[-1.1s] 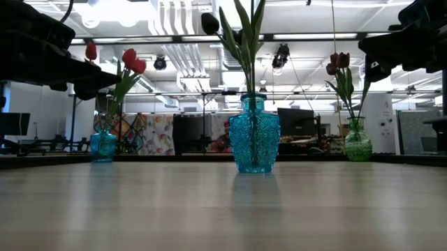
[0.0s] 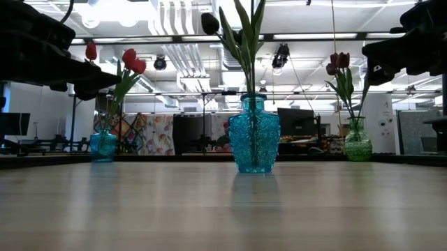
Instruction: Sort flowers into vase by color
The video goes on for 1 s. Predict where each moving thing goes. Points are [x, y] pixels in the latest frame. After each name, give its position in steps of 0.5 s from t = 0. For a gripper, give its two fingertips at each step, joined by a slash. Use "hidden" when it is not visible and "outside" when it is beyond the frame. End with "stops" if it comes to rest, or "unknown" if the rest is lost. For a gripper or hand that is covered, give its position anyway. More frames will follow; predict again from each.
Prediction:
robot's right gripper: [364, 54]/[364, 54] [367, 52]/[366, 53] [378, 46]/[377, 46]

